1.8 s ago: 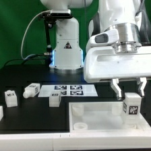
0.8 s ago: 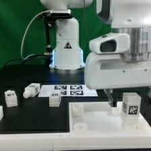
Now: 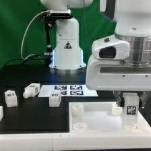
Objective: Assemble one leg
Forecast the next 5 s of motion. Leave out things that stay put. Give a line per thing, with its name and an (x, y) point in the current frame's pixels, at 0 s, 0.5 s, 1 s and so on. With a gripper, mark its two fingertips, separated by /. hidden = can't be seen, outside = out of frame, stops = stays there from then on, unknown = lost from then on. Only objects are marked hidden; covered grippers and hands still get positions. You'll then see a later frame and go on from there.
gripper: (124, 106)/(137, 107) (125, 106)/(138, 109) (126, 106)/(134, 111) (126, 104)/(140, 111) (120, 104)/(149, 108) (116, 107)/(146, 106) (124, 106)/(137, 107) (128, 105)/(138, 109) (134, 106)/(139, 111) (123, 103)/(147, 110) (118, 106)/(147, 108)

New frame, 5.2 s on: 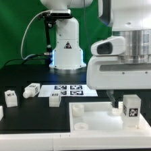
gripper: (120, 108)/(150, 108) (126, 108)/(140, 109) (124, 108)/(134, 111) (125, 106)/(131, 112) (116, 105)/(141, 111) (116, 108)/(146, 109) (120, 109)/(140, 110) (127, 107)/(137, 111) (132, 108)/(137, 112) (124, 106)/(147, 114) (120, 108)/(148, 113)

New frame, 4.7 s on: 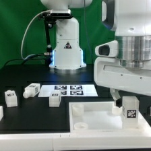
gripper: (123, 107)/(148, 114) (117, 110)/(147, 112) (124, 110)/(139, 112) (125, 110)/(134, 113) (128, 109)/(130, 114) (126, 108)/(145, 115) (123, 108)/(150, 112) (121, 110)/(145, 110) (127, 109)/(139, 111) (131, 109)/(137, 113) (134, 109)/(137, 114)

